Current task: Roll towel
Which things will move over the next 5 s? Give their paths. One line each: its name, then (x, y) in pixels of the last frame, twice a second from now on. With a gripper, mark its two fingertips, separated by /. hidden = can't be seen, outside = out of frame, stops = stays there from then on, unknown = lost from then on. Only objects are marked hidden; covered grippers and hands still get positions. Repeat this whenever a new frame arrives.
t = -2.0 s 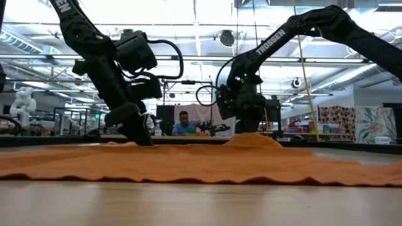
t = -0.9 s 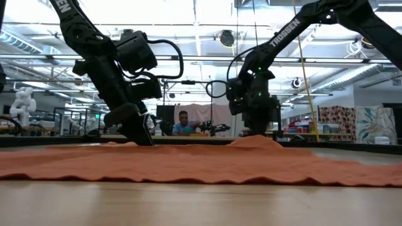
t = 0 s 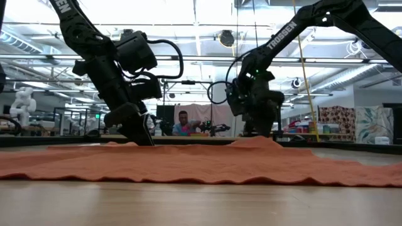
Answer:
orange towel: (198, 163) (185, 159) (187, 159) (189, 157) (191, 156) (187, 156) (181, 158) (174, 159) (173, 160) (176, 159) (182, 161)
robot's left gripper: (144, 157)/(142, 160) (144, 153)/(144, 158) (146, 154)/(145, 158) (147, 153)/(146, 158) (146, 154)/(145, 158) (139, 156)/(137, 161) (141, 131)/(140, 133) (153, 125)/(153, 127) (145, 153)/(145, 157) stops
robot's right gripper: (265, 141)/(265, 141) (275, 130)/(275, 131) (290, 154)/(291, 155) (260, 148)/(261, 148) (236, 122)/(237, 121) (239, 111)/(241, 110) (228, 126)/(230, 126) (215, 128)/(218, 128) (214, 138)/(213, 139) (237, 139)/(236, 141) (251, 140)/(251, 140)

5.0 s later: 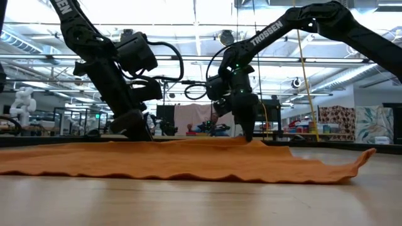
orange towel: (182, 161) (181, 162) (180, 162) (178, 161) (178, 161) (177, 161) (177, 161) (177, 161) (177, 161) (176, 160) (161, 155)
robot's left gripper: (147, 153)/(146, 157) (147, 152)/(146, 157) (145, 154)/(144, 159) (144, 153)/(144, 158) (145, 153)/(144, 158) (145, 153)/(144, 158) (145, 153)/(144, 158) (145, 153)/(144, 158) (146, 152)/(146, 157) (146, 152)/(146, 157) (144, 142)/(145, 149)
robot's right gripper: (251, 140)/(251, 140) (252, 136)/(251, 140) (247, 134)/(245, 139) (244, 141)/(242, 146) (251, 142)/(248, 147) (260, 142)/(260, 143) (251, 148)/(251, 149) (247, 142)/(246, 143) (235, 145)/(230, 147) (255, 142)/(255, 143) (252, 123)/(252, 123)

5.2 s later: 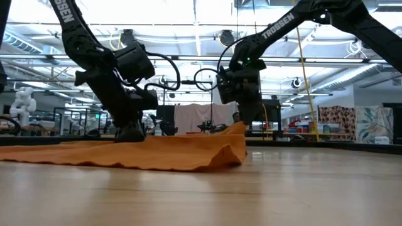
orange towel: (151, 152) (154, 153) (144, 153) (139, 154) (135, 154) (135, 154) (135, 154) (141, 154) (172, 156) (202, 158) (202, 159)
robot's left gripper: (147, 140)/(147, 147) (176, 120)/(178, 126) (159, 141)/(161, 148) (154, 142)/(156, 149) (157, 128)/(160, 134) (136, 132)/(135, 137) (133, 142)/(132, 146) (155, 122)/(156, 124) (115, 134)/(115, 136) (103, 139)/(100, 141) (81, 155)/(73, 157)
robot's right gripper: (246, 123)/(246, 123) (241, 125)/(241, 125) (241, 134)/(242, 134) (240, 133)/(242, 134) (221, 137)/(222, 139) (239, 121)/(240, 122) (233, 115)/(233, 116) (217, 134)/(219, 135) (250, 158)/(251, 157) (277, 99)/(276, 100) (277, 87)/(275, 91)

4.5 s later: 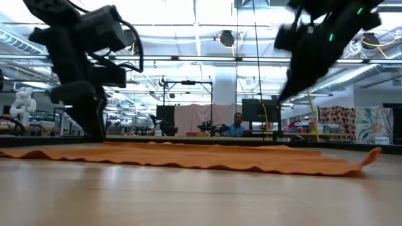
orange towel: (202, 158) (202, 159) (202, 160) (202, 160) (202, 160) (202, 160) (202, 160) (202, 161) (206, 161) (218, 128) (219, 128)
robot's left gripper: (103, 139)/(100, 141) (81, 155)/(73, 157) (63, 141)/(46, 140) (48, 127)/(6, 124) (34, 122)/outside outside outside outside outside (71, 85)/(69, 85) (116, 91)/(115, 92)
robot's right gripper: (277, 99)/(276, 100) (277, 87)/(275, 91) (401, 115)/(384, 120) outside outside outside outside outside outside (378, 59)/(378, 59) (327, 77)/(327, 77)

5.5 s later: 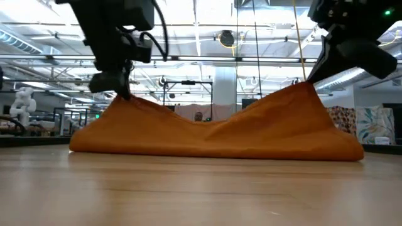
orange towel: (221, 132) (222, 134) (224, 138) (224, 139) (223, 136) (218, 127) (220, 121) (226, 130) (226, 136) (218, 141) (212, 143)
robot's left gripper: (129, 97)/(129, 98) (140, 103)/(140, 103) (137, 117)/(137, 117) (143, 116)/(143, 116) (142, 116)/(142, 116) (131, 83)/(131, 83) (138, 71)/(138, 71) (146, 104)/(146, 104) (146, 108)/(146, 108) (146, 108)/(147, 108) (154, 106)/(154, 107)
robot's right gripper: (309, 80)/(309, 80) (303, 91)/(303, 91) (298, 102)/(298, 102) (297, 104)/(297, 104) (300, 108)/(300, 108) (316, 81)/(316, 81) (305, 67)/(305, 67) (309, 97)/(309, 97) (310, 109)/(310, 109) (310, 112)/(311, 110) (311, 119)/(314, 115)

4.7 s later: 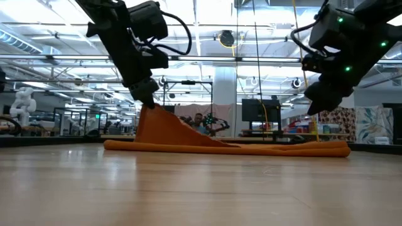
orange towel: (212, 143) (212, 143) (225, 147) stops
robot's left gripper: (153, 106)/(153, 106) (153, 107)/(153, 108) (152, 109)/(153, 111) (147, 115)/(148, 117) (139, 129)/(140, 131) (147, 127)/(148, 129) (147, 130)/(148, 131) (145, 128)/(145, 134) (141, 130)/(137, 136) (143, 130)/(141, 136) (141, 124)/(139, 130)
robot's right gripper: (310, 113)/(313, 110) (312, 120)/(314, 116) (320, 133)/(320, 130) (315, 141)/(313, 135) (311, 143)/(311, 138) (297, 132)/(297, 131) (293, 137)/(295, 136) (288, 113)/(291, 112) (297, 121)/(297, 121) (292, 118)/(293, 117) (305, 128)/(305, 127)

